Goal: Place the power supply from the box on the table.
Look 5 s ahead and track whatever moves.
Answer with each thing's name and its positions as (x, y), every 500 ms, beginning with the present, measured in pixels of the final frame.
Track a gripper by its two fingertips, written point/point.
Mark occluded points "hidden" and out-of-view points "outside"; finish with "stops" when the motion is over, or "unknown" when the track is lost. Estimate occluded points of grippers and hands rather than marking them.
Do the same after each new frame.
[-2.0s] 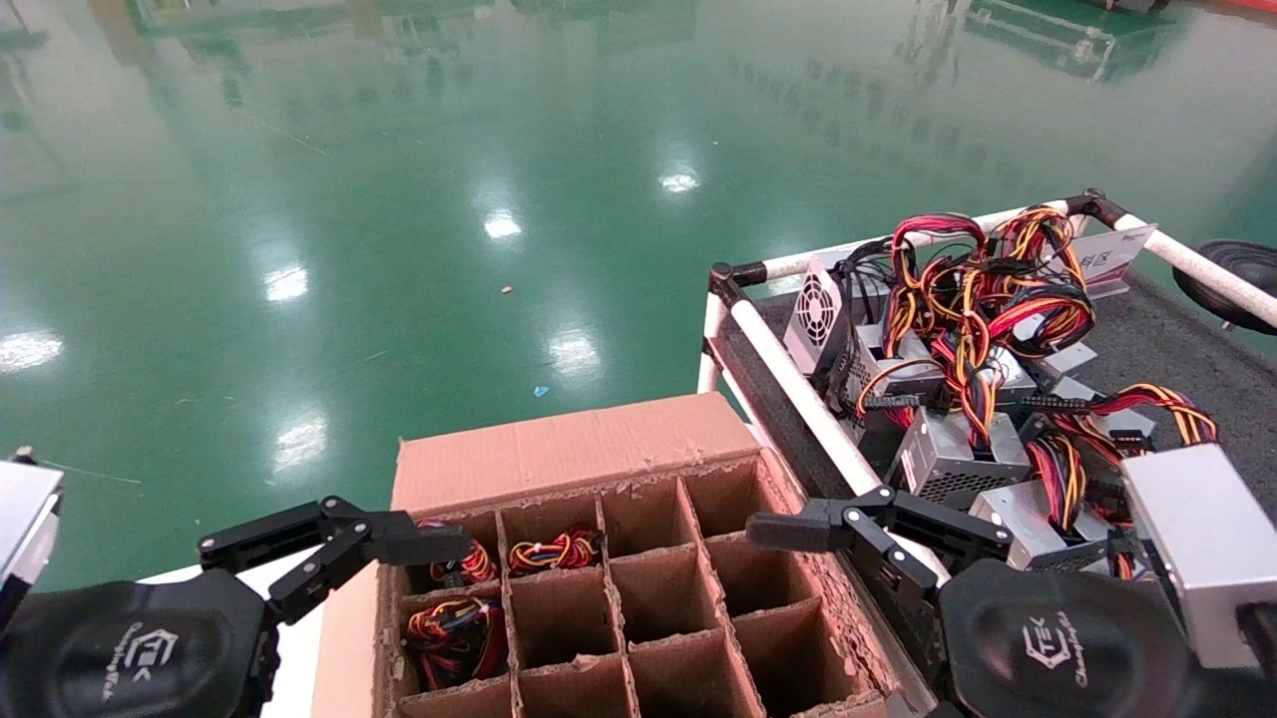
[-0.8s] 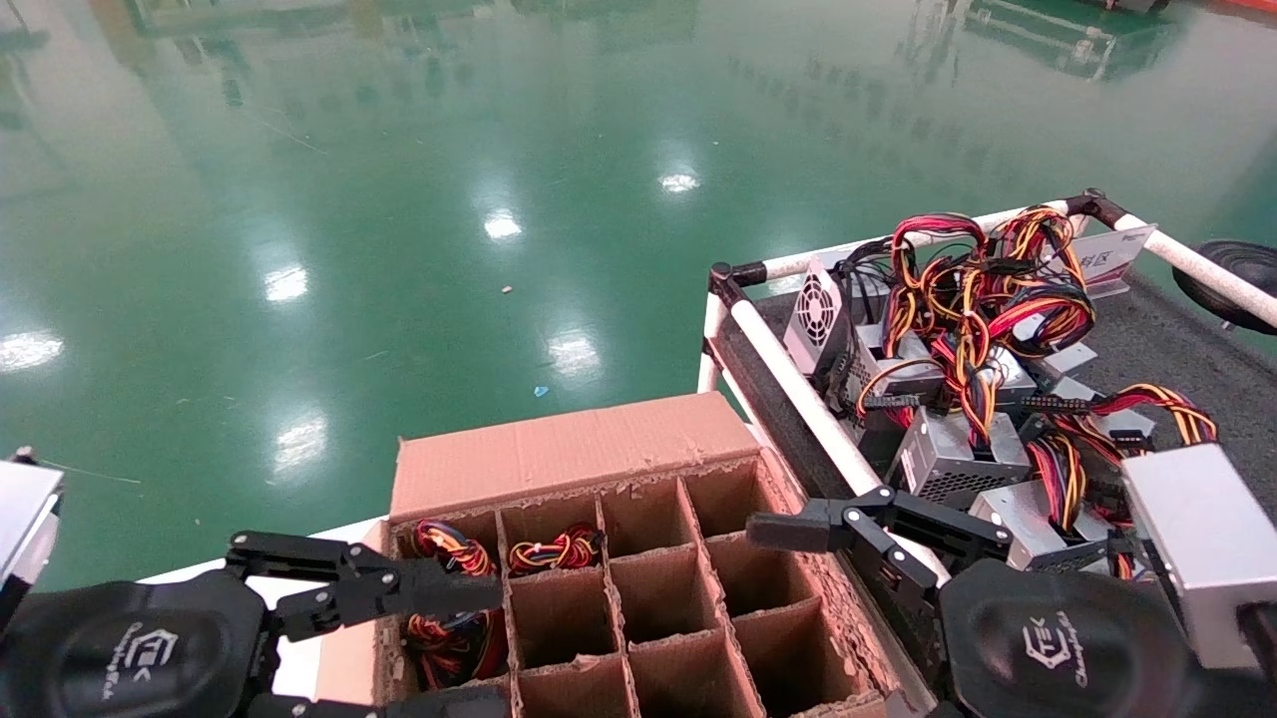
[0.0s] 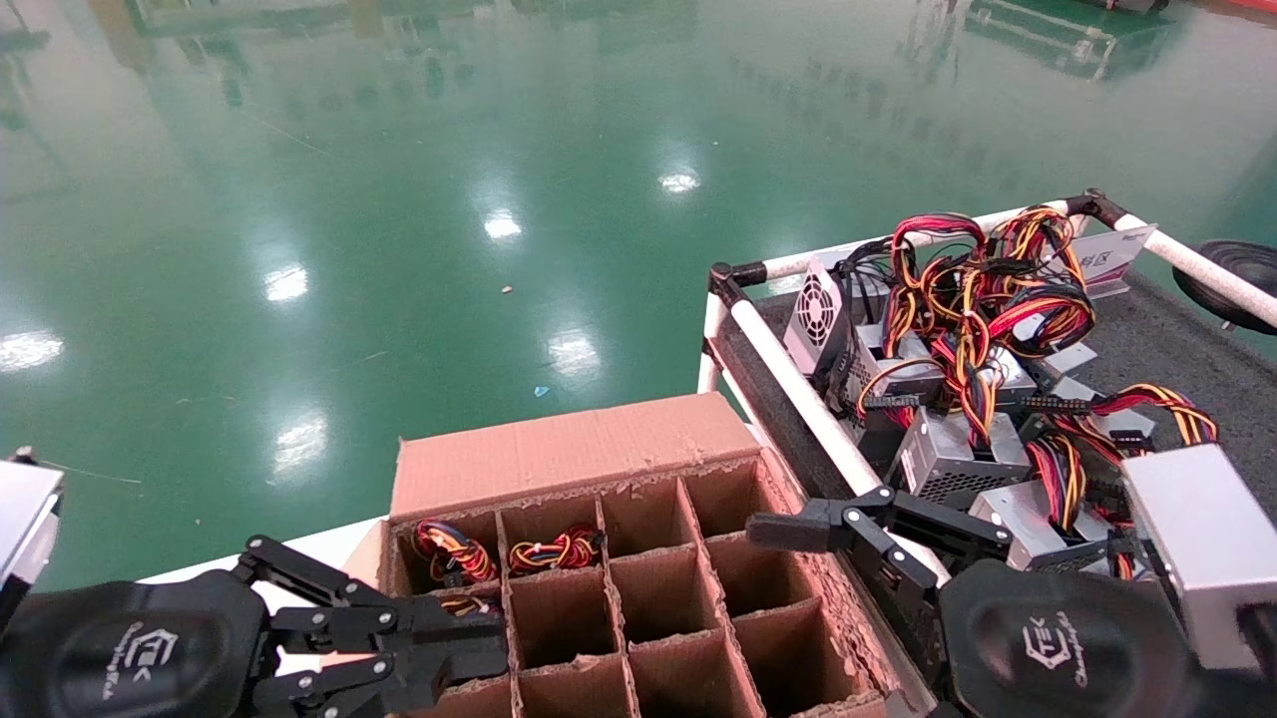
grey power supply with coloured cables: (461, 654) (461, 654) (461, 654) (461, 654) (461, 654) (461, 654) (461, 654) (460, 632) (459, 575) (570, 393) (975, 186)
left gripper: (505, 632)/(507, 654) (501, 596)/(507, 696) (485, 560)/(492, 716) (472, 544)/(481, 716) stops
right gripper: (748, 529)/(746, 716) (700, 546)/(657, 704) (569, 590)/(537, 716) (486, 598)/(452, 712) (469, 588)/(434, 696) (451, 584)/(421, 676) (443, 594)/(431, 638) (442, 545)/(439, 563) (448, 418)/(445, 436) (475, 227)/(471, 243) outside

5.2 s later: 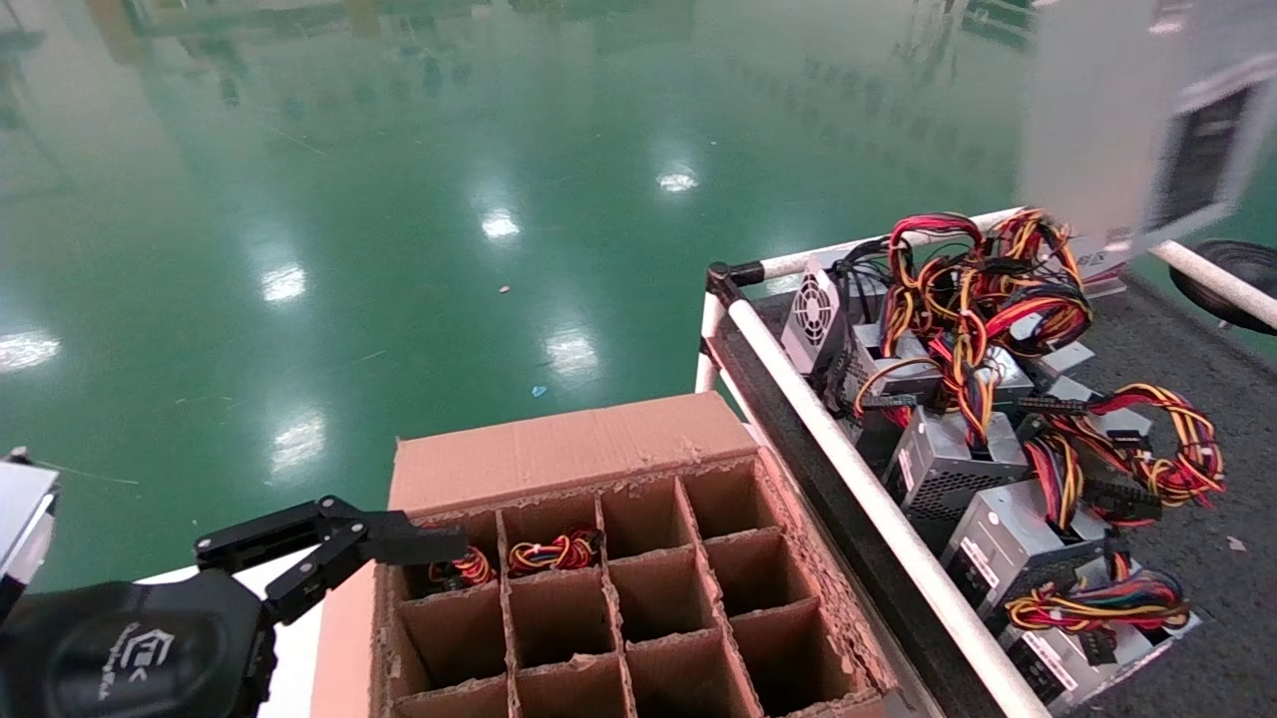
grey power supply with coloured cables: (1137, 104) (1245, 179) hidden (1267, 463) (1237, 519) (1215, 519) (1187, 511) (1189, 517) (1205, 519) stops
right gripper: outside outside outside outside outside outside (1221, 371)/(1225, 391) (1248, 389)/(1252, 409) outside outside outside

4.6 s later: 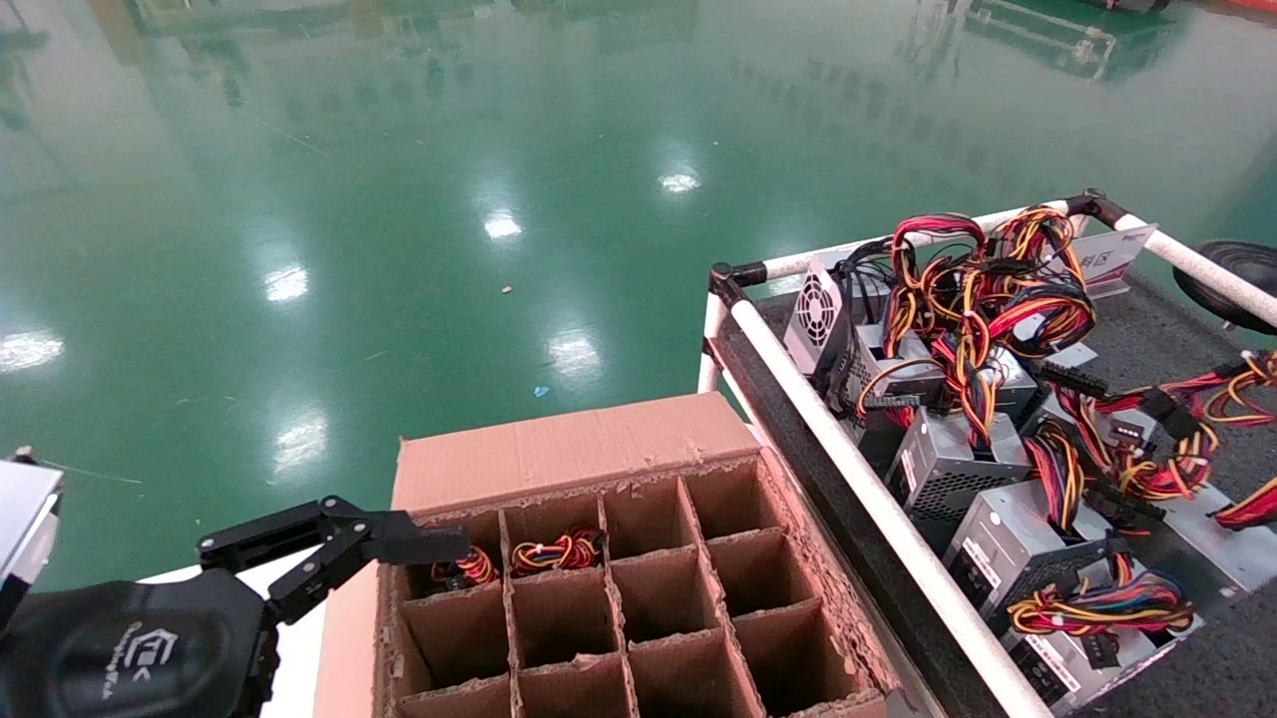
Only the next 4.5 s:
right gripper: outside outside outside outside (1181, 323)/(1221, 351) (1057, 337)/(1022, 381) (908, 404)/(882, 518) (768, 511)/(774, 716) (736, 544)/(738, 716) (744, 534)/(744, 716)

